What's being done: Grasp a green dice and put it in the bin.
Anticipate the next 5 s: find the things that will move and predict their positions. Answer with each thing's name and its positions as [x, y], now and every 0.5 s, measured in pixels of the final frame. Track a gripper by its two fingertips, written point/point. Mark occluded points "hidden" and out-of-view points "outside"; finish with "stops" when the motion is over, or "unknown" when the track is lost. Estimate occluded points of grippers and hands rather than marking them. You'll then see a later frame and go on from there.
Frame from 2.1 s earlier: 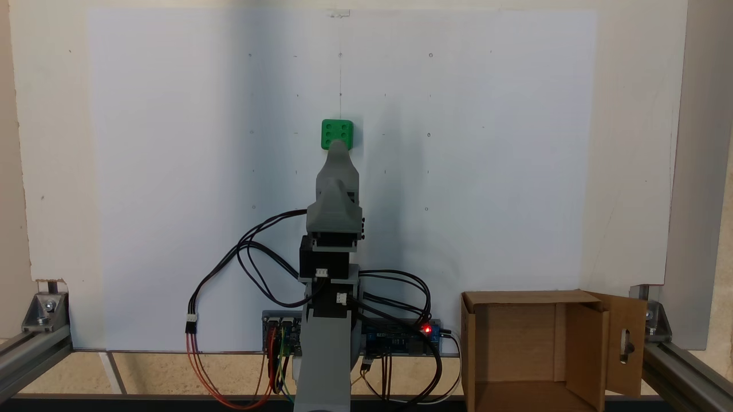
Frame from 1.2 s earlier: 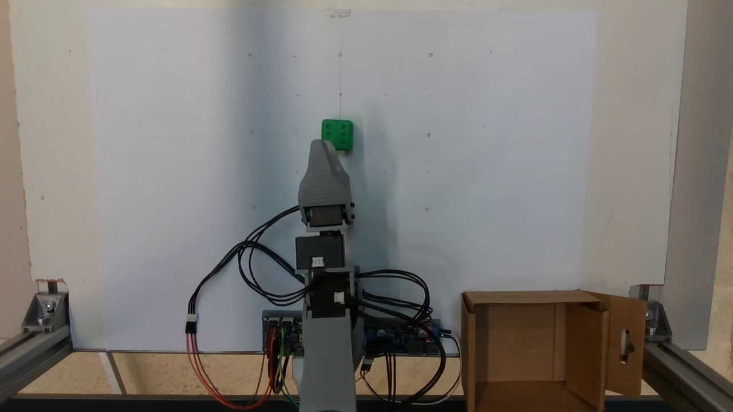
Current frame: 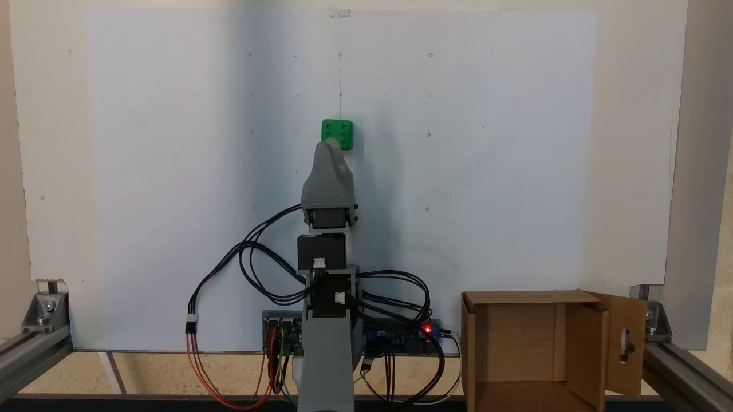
gripper: [315, 171]/[325, 157] [317, 171]/[326, 157] [315, 169]/[325, 153] [322, 106]/[331, 124] [324, 121]/[328, 160] [328, 81]/[326, 131] [332, 57]/[329, 109] [335, 72]/[332, 120] [331, 78]/[329, 126] [332, 75]/[330, 121] [337, 75]/[334, 120]

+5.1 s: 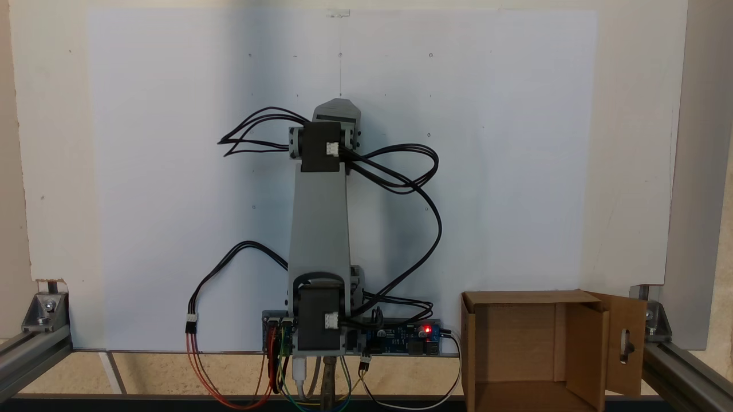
green dice: hidden hidden hidden hidden [504, 254] [521, 336] [527, 330] [531, 324] stops
gripper: [339, 75]/[335, 119] [341, 81]/[338, 115] [337, 92]/[336, 114] [364, 117]/[358, 138] [578, 249]/[557, 260] [580, 344]/[557, 347] [625, 359]/[583, 359] [623, 167]/[572, 175] [319, 90]/[324, 118] [344, 130]/[344, 150] [340, 155]/[342, 151]

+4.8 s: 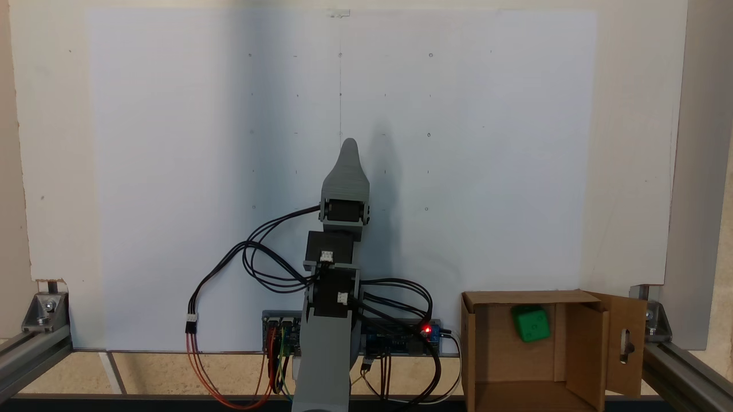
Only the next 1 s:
gripper: [343, 142]/[345, 149] [334, 192]/[338, 166] [329, 230]/[334, 187]

